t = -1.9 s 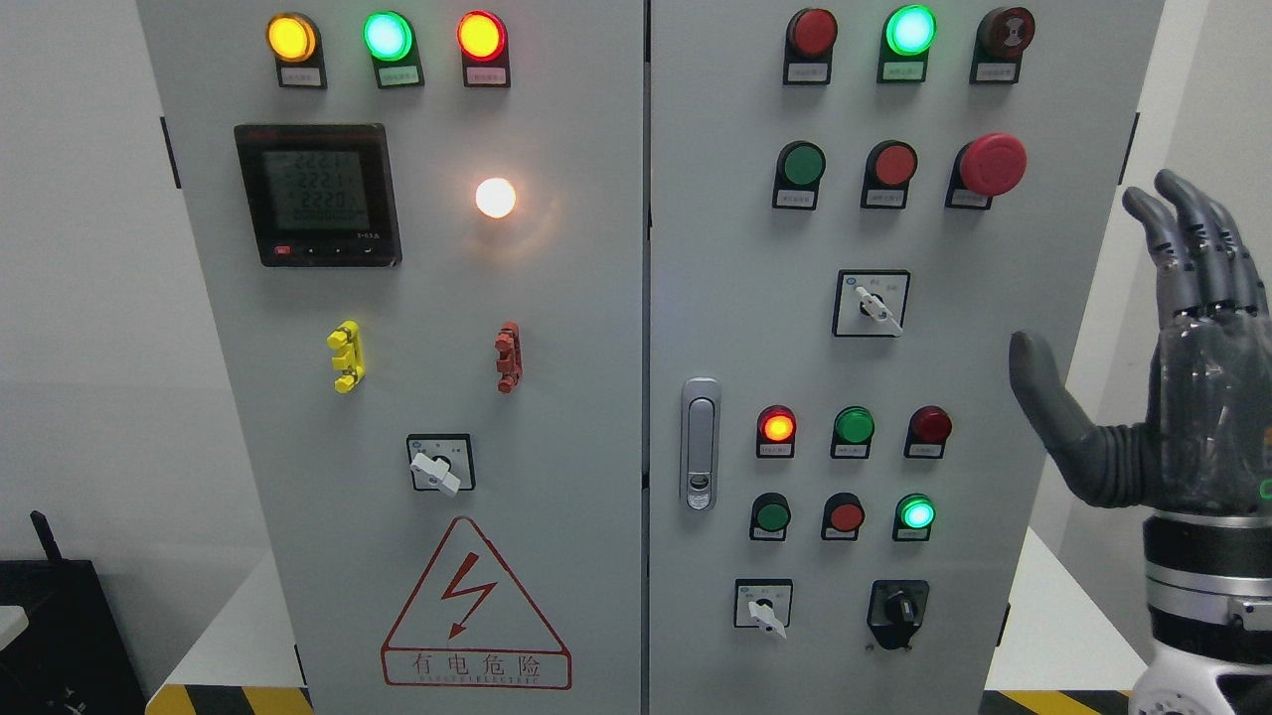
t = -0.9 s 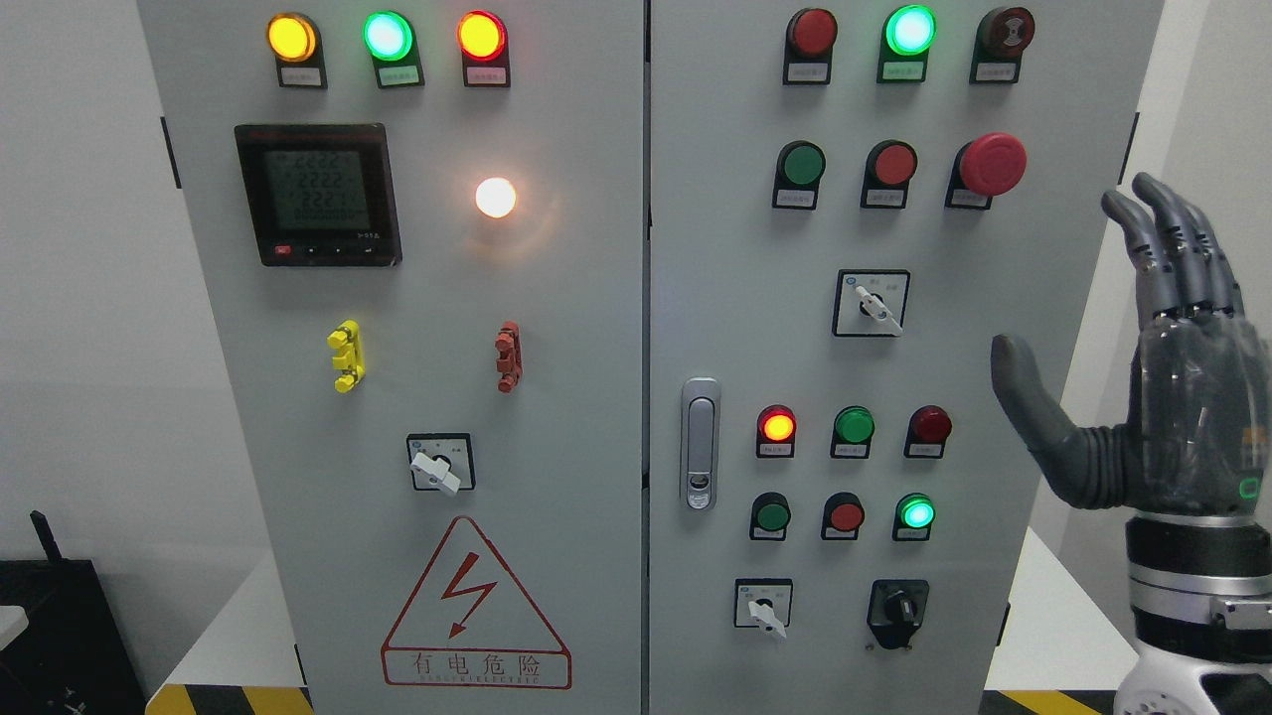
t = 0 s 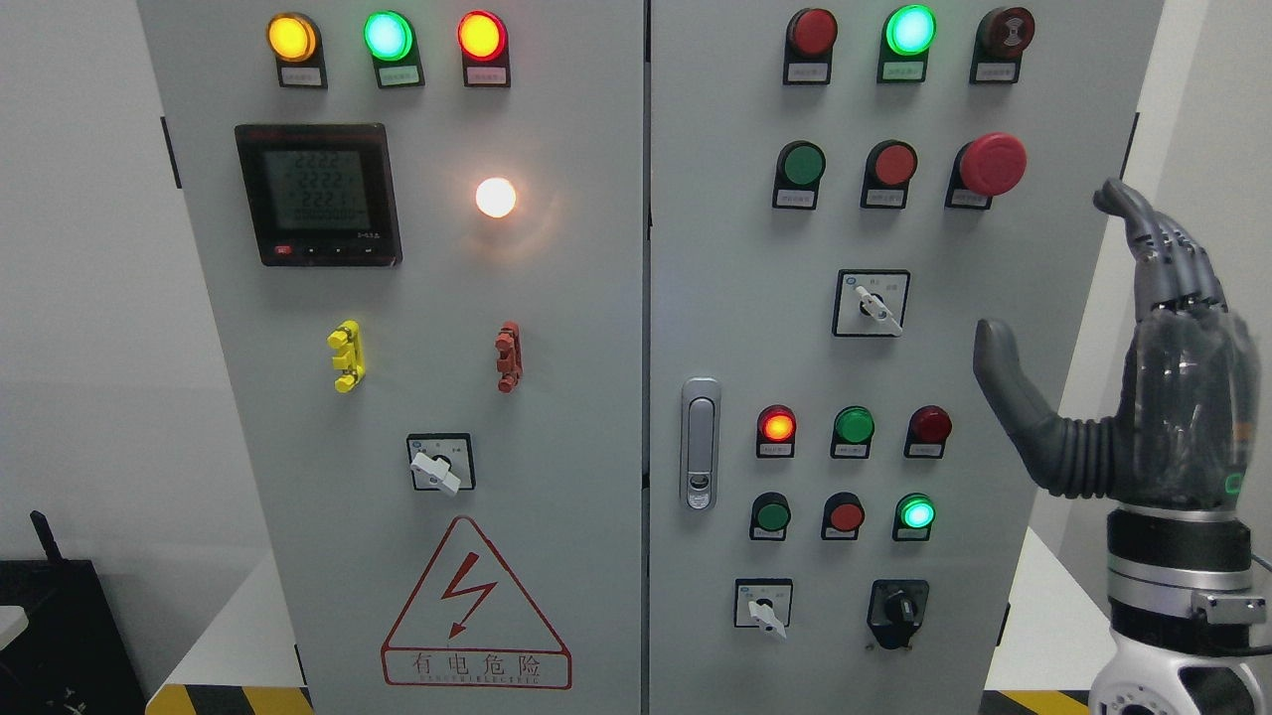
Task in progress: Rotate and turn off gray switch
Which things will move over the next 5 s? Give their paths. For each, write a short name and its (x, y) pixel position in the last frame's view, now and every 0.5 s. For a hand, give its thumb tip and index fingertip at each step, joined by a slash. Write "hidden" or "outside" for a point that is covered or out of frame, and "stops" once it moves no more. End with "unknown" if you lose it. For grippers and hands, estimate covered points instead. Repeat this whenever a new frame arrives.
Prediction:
gray five-fingered robot hand: (988, 324)/(1103, 185) (957, 322)/(1056, 213) (928, 323)/(1005, 254) (901, 328)/(968, 286) (877, 334)/(938, 310) (863, 333)/(921, 319) (858, 328)/(916, 317) (856, 321)/(911, 312) (852, 317)/(906, 312) stops

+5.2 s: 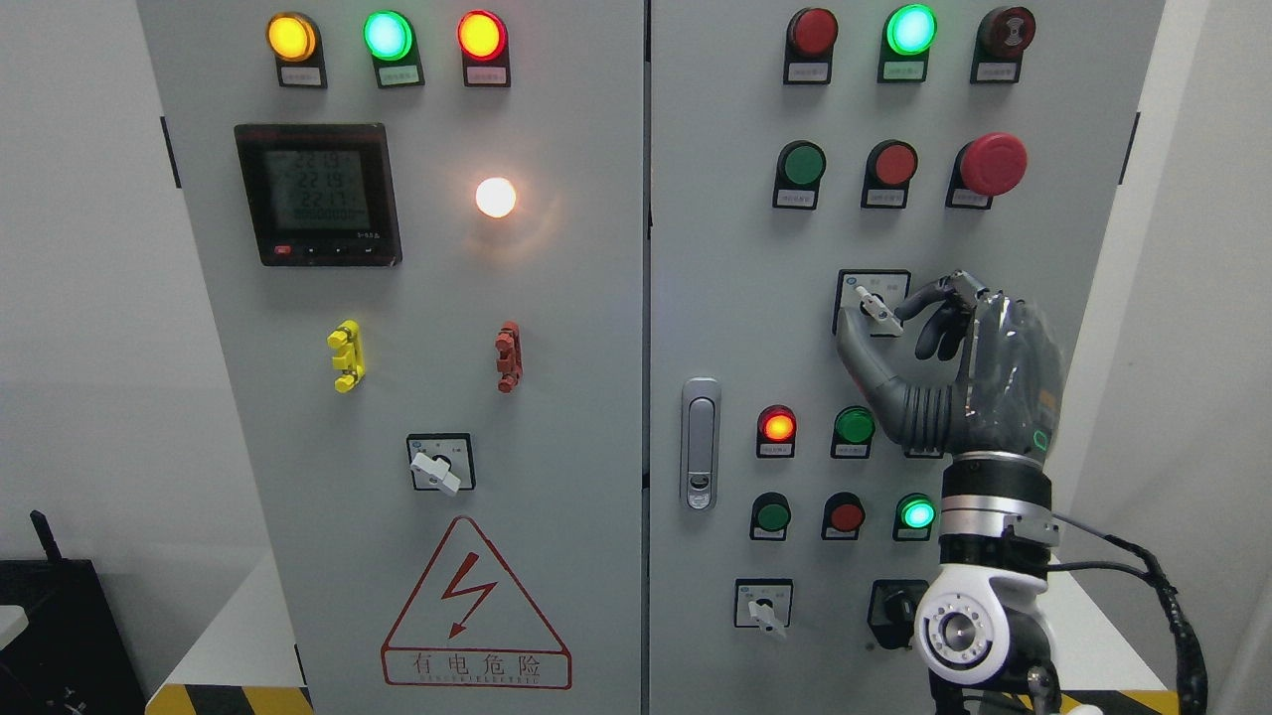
gray five-fingered robot hand: (847, 310)/(896, 314) (850, 308)/(896, 314) (851, 305)/(896, 314) (851, 304)/(894, 314) (851, 302)/(894, 314) (851, 300)/(894, 314) (851, 300)/(894, 316) (852, 298)/(894, 316) (856, 295)/(896, 317) (860, 292)/(896, 318) (868, 286)/(896, 320)

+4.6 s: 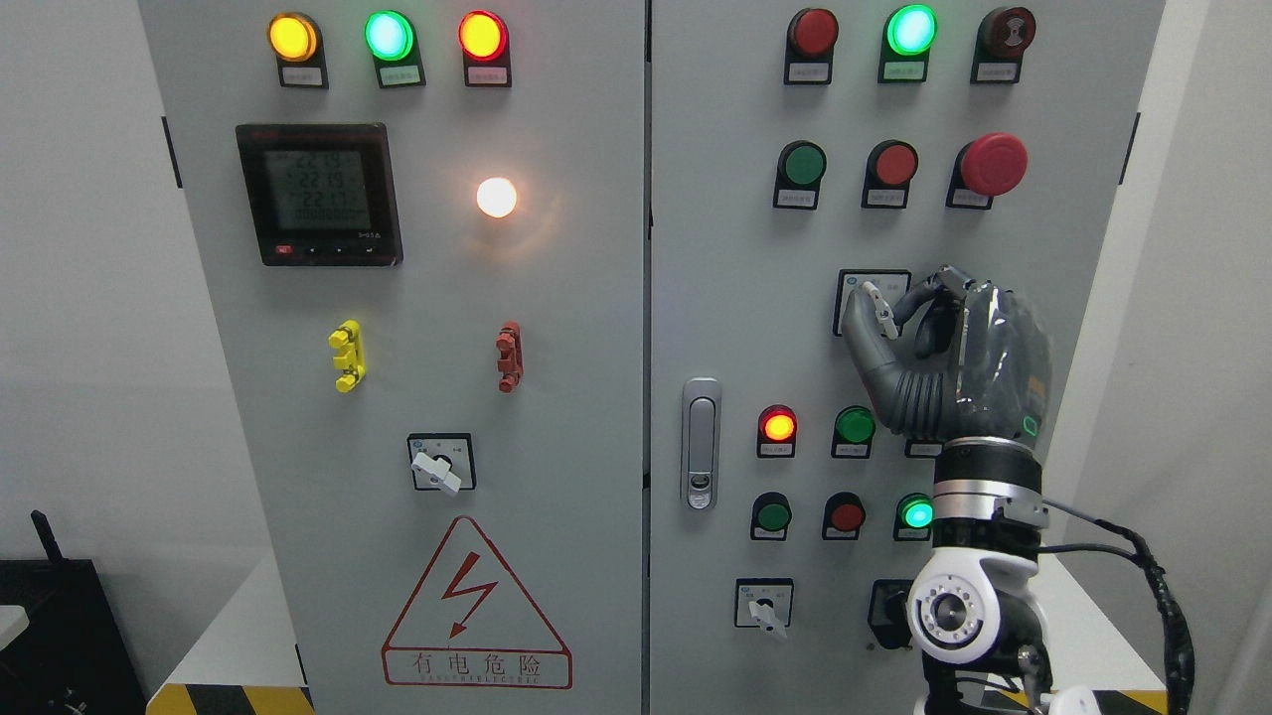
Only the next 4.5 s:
gray five-fingered robot hand: (861, 292)/(896, 318) (870, 285)/(897, 320) (875, 283)/(897, 321) (863, 287)/(894, 320) (854, 288)/(892, 320) (855, 288)/(895, 318) (862, 289)/(902, 317) (872, 318)/(912, 324) (882, 393)/(922, 339) (891, 460)/(953, 346)

